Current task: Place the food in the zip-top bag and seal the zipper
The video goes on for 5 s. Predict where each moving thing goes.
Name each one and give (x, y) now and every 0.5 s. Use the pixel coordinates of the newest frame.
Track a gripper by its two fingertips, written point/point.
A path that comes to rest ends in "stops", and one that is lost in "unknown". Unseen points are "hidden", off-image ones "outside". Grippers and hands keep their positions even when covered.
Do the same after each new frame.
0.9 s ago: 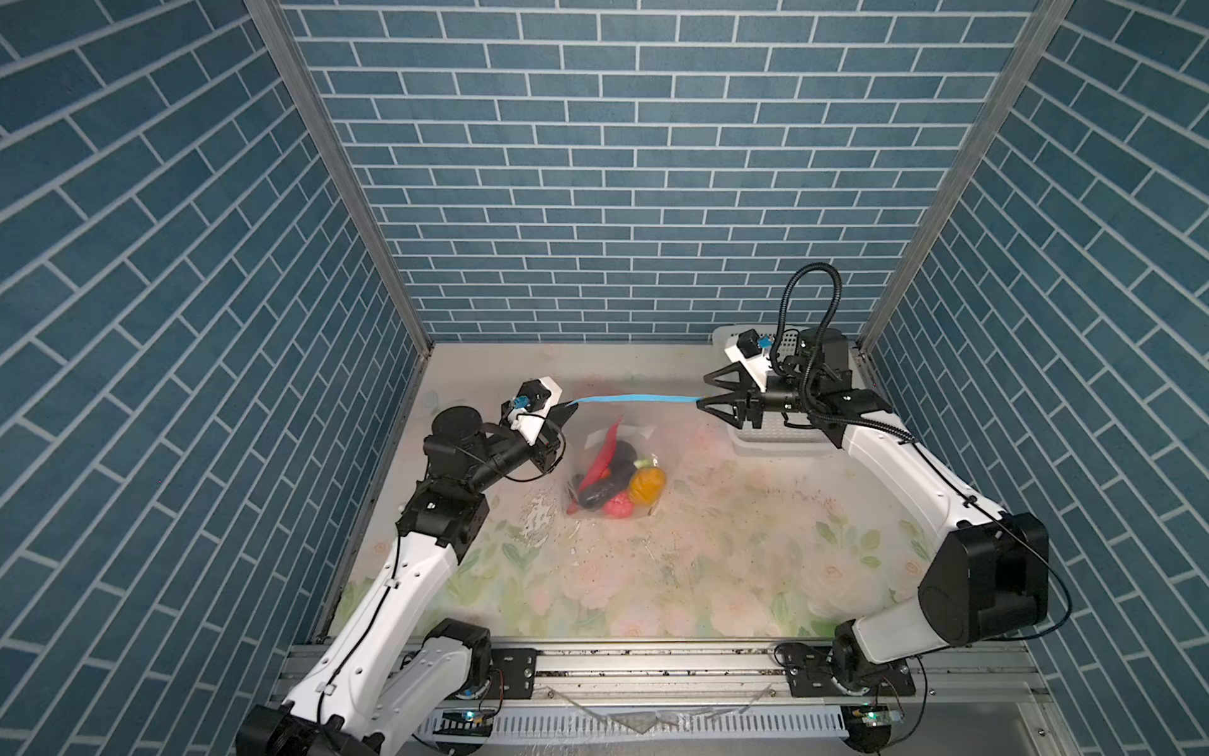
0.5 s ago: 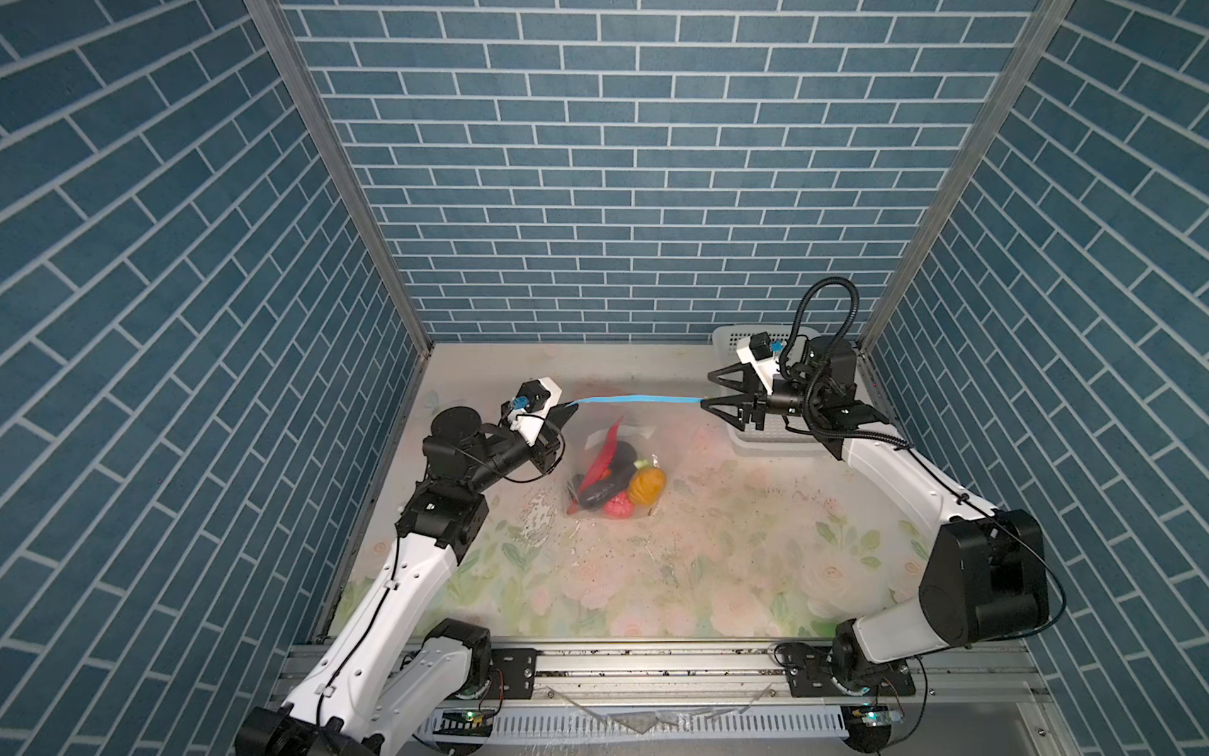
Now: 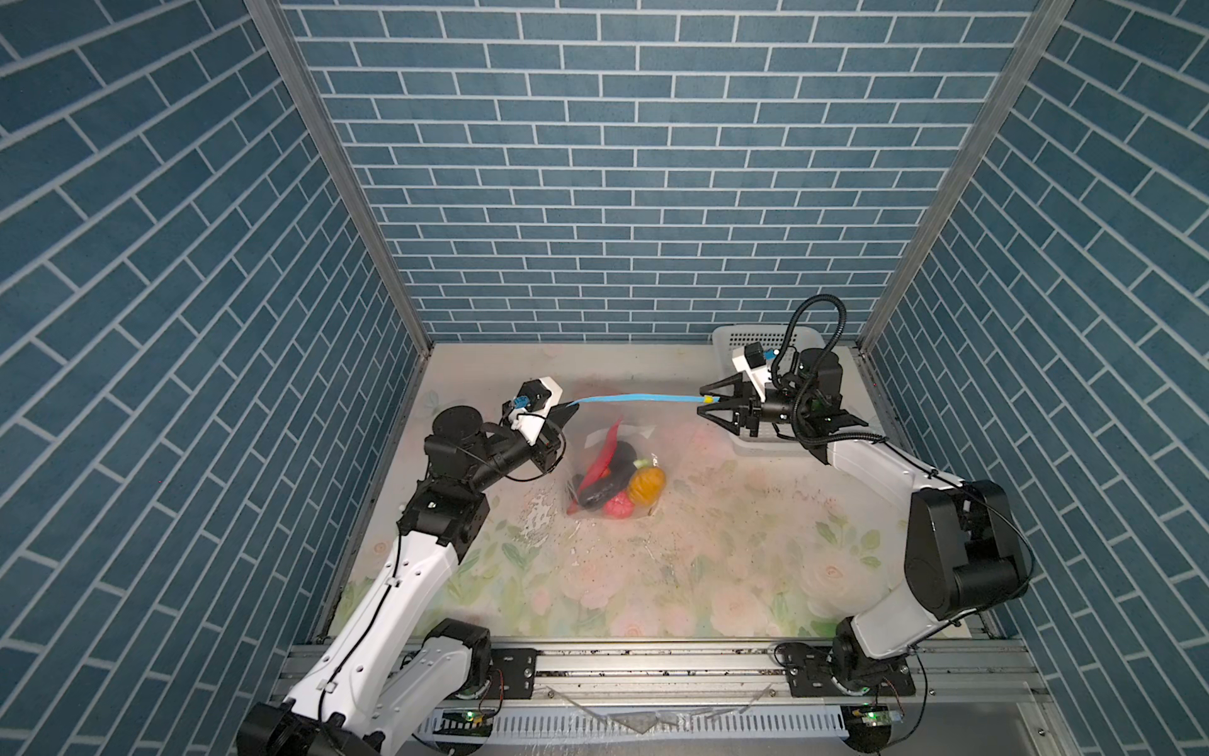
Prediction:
clear zip-top bag of food: (627, 454) (627, 454) (633, 461) (632, 498) (624, 540) (627, 516) (624, 491) (620, 474) stops
robot's left gripper: (578, 406)/(578, 406) (578, 406)/(578, 406) (569, 411)/(569, 411) (558, 467)/(558, 467) (556, 482)/(556, 482) (574, 435)/(574, 435) (572, 417)/(572, 417) (570, 399)/(571, 399) (552, 394)/(572, 400) (536, 382)/(571, 393) (513, 422)/(558, 436)
robot's right gripper: (699, 409)/(701, 391) (701, 407)/(701, 406) (707, 419)/(707, 418) (706, 484)/(707, 483) (694, 488)/(694, 488) (695, 452)/(695, 452) (680, 421)/(680, 420) (674, 408)/(674, 408) (674, 403)/(682, 396) (681, 381)/(694, 373) (742, 438)/(760, 431)

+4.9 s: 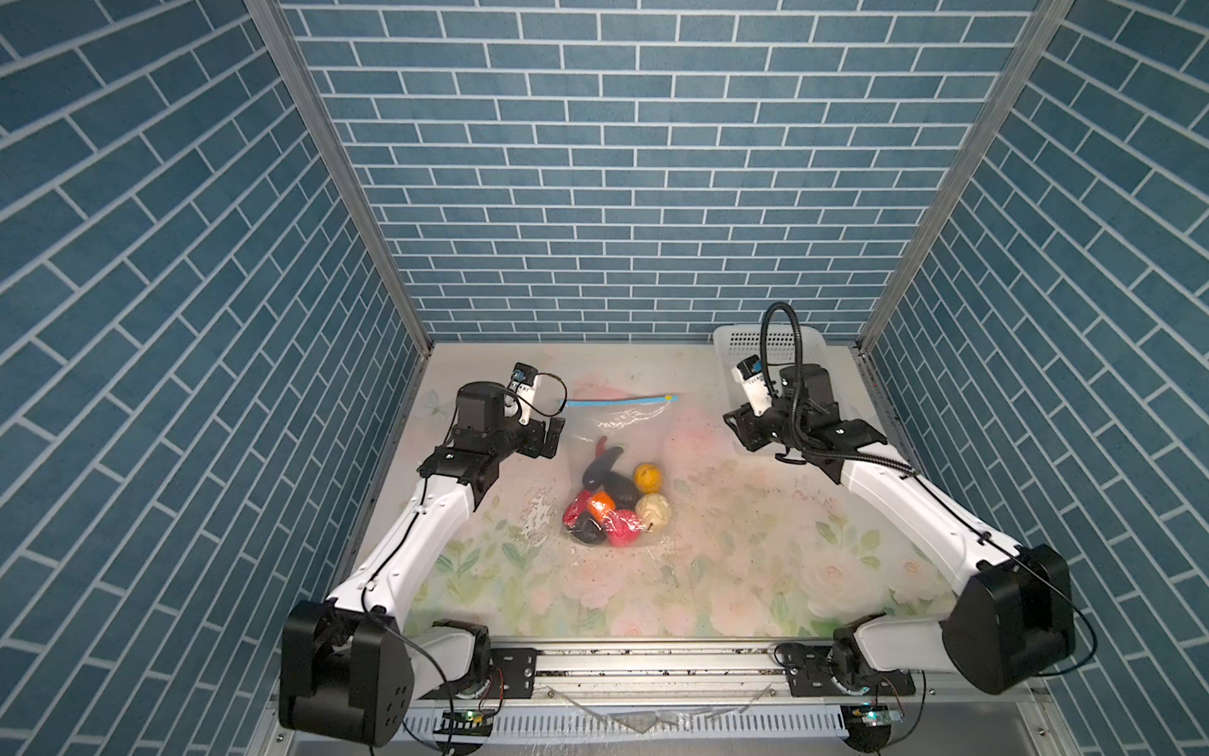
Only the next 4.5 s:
robot's left gripper: (519, 407)/(563, 421) (504, 444)/(550, 454) (505, 446)/(551, 456) (497, 442)/(544, 451) (497, 441)/(542, 452) (482, 461)/(525, 467) (484, 444)/(527, 449) stops
robot's right gripper: (725, 417)/(742, 409) (767, 477)/(794, 480) (754, 452)/(778, 455) (750, 444)/(774, 445) (748, 433)/(771, 435) (775, 445)/(803, 442) (795, 451)/(825, 449) (806, 449)/(837, 450) (813, 456)/(843, 459) (808, 447)/(851, 453)

